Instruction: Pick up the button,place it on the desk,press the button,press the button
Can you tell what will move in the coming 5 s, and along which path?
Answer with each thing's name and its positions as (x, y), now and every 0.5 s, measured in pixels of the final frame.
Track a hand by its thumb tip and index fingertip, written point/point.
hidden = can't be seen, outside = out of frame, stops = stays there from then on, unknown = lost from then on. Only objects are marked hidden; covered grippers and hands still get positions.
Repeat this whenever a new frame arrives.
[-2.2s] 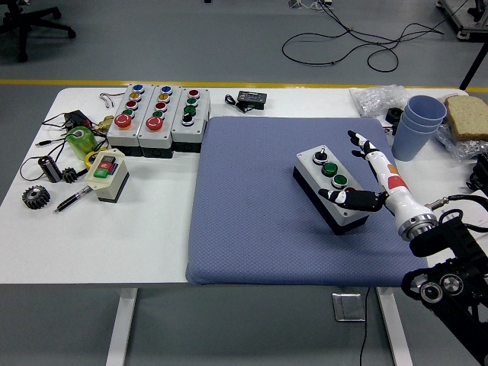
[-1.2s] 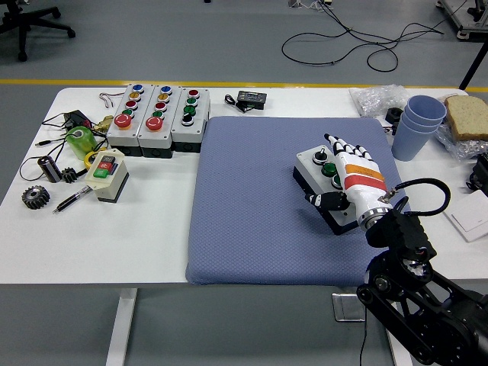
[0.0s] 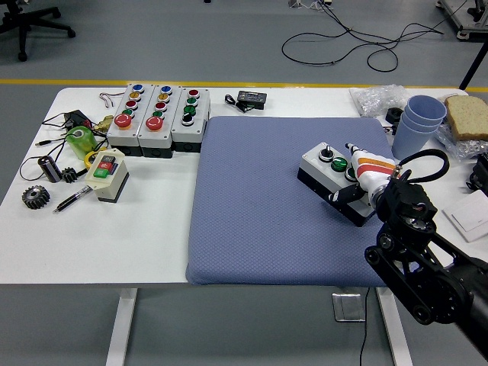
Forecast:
grey four-control button box: (343, 183) (349, 183) (355, 182) (352, 172) (326, 172) (314, 200) (310, 209) (315, 208) (319, 210) stops
five-fingered robot hand: (329, 197)/(347, 145) (336, 199)/(353, 149) (342, 199)/(361, 151) (340, 188)/(362, 144) (323, 195)/(327, 142) (319, 223)/(302, 171) (315, 230)/(296, 180) (319, 230)/(303, 180) (321, 232)/(306, 182) (321, 235)/(307, 184) (318, 238)/(303, 186)

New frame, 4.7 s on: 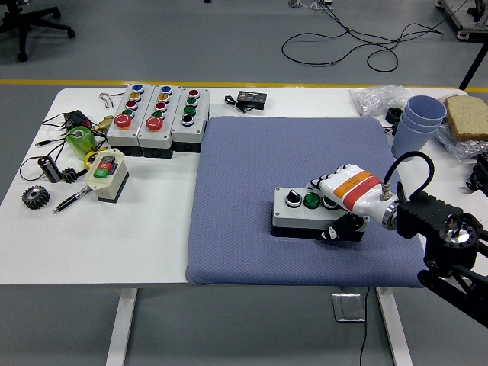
five-fingered robot hand: (321, 236)/(308, 185) (316, 239)/(300, 186) (311, 233)/(297, 172) (320, 208)/(317, 144) (348, 204)/(352, 161) (346, 227)/(351, 191) (345, 234)/(348, 200) (346, 234)/(350, 200) (334, 225)/(339, 193) (326, 233)/(332, 201) (328, 232)/(333, 200)

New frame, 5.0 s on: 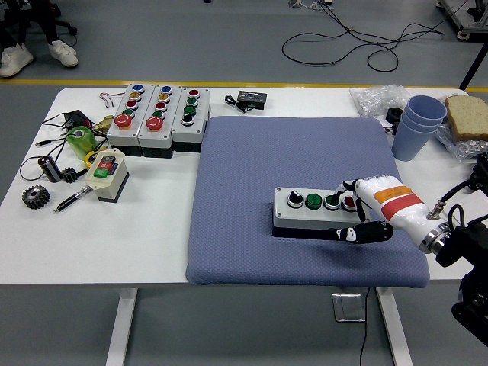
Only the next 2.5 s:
five-fingered robot hand: (328, 232)/(333, 200) (353, 177)/(360, 151) (379, 142)/(383, 126) (401, 137)/(396, 135) (406, 136)/(398, 135) (407, 135)/(400, 134)

